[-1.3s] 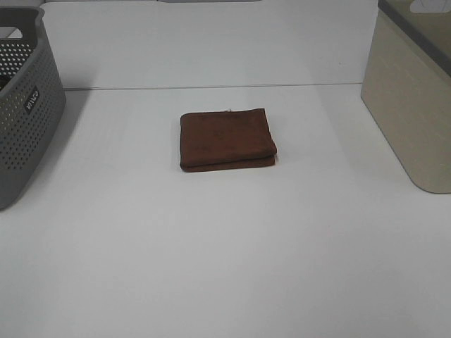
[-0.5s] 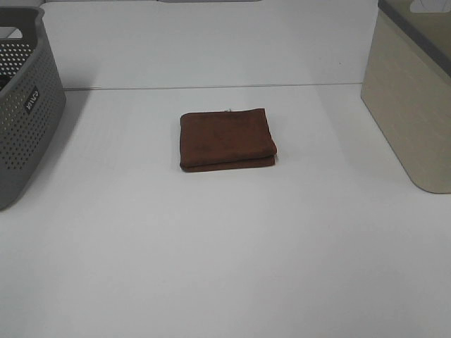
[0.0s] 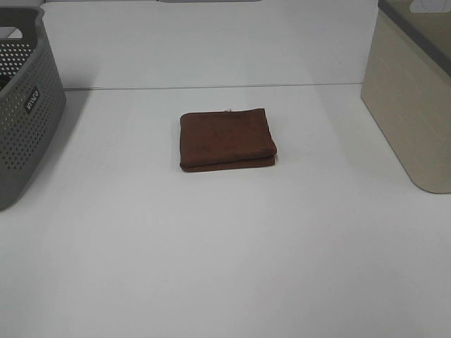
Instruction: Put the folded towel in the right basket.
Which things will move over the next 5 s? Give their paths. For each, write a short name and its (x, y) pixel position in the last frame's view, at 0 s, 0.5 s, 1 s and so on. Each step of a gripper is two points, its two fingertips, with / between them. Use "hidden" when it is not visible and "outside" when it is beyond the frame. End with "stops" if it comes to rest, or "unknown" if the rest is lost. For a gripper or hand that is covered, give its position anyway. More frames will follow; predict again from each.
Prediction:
black robot gripper: outside outside outside outside outside outside outside outside outside (280, 77)/(313, 84) (257, 123)/(285, 134)

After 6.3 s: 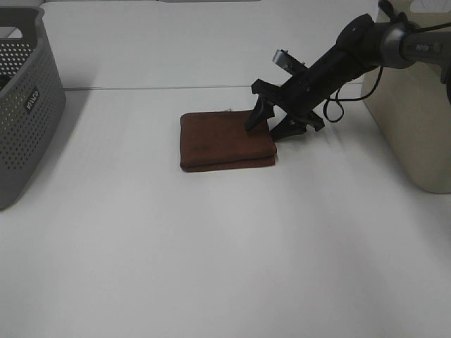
folded brown towel: (227, 139) (228, 134) (260, 87) (329, 31) (419, 13) (440, 27) hidden hidden hidden hidden hidden
black robot gripper: (248, 130)/(272, 139) (251, 125)/(262, 128) (276, 66)/(282, 67) (299, 9)/(304, 11) outside outside outside outside outside outside outside

